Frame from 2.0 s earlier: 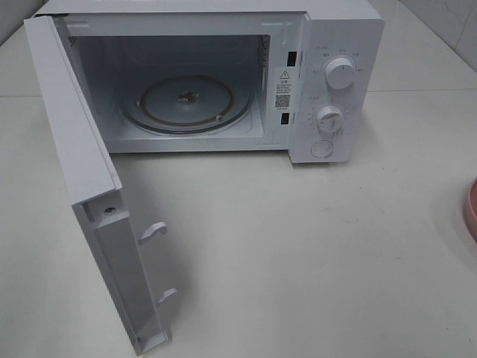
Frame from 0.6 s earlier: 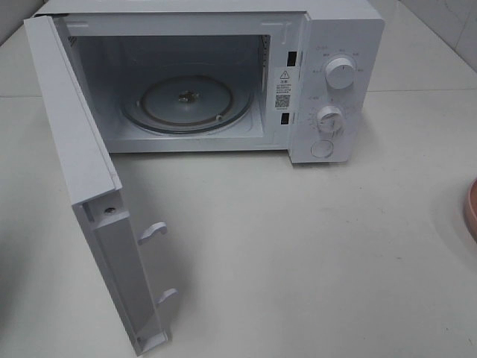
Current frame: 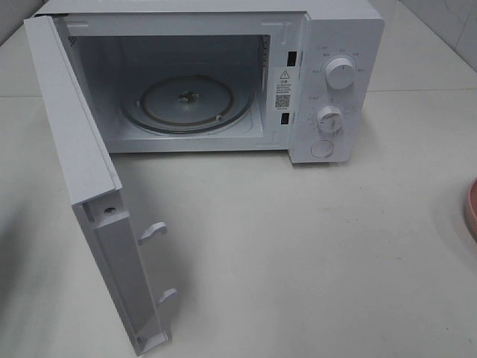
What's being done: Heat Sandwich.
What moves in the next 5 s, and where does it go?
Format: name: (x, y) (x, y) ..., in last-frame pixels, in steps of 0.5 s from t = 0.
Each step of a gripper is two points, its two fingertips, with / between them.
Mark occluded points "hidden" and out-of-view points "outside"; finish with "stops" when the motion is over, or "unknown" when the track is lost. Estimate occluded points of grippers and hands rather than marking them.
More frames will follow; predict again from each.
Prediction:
white microwave door: (94, 177) (94, 177) (114, 167) (147, 146) (169, 121) (178, 105) (180, 98) stops
left gripper: outside (32, 131)/(28, 180) (63, 132)/(62, 179) (121, 130)/(123, 174) (182, 108)/(191, 143) (221, 85)/(237, 113) (256, 78)/(275, 103) (278, 78)/(298, 103) (282, 79)/(303, 103) (285, 79)/(309, 103) (292, 79)/(317, 102)

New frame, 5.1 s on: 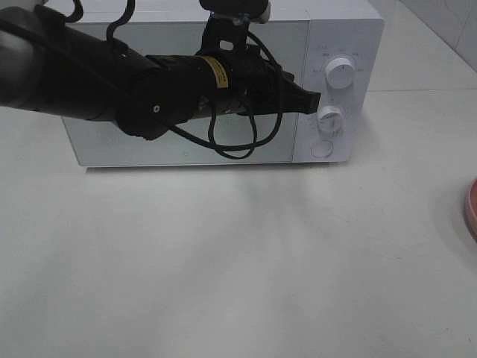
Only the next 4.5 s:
left gripper: (293, 79)/(319, 102) (262, 119)/(291, 142) (226, 186)/(216, 224) (87, 164)/(139, 187) outside outside outside outside outside outside

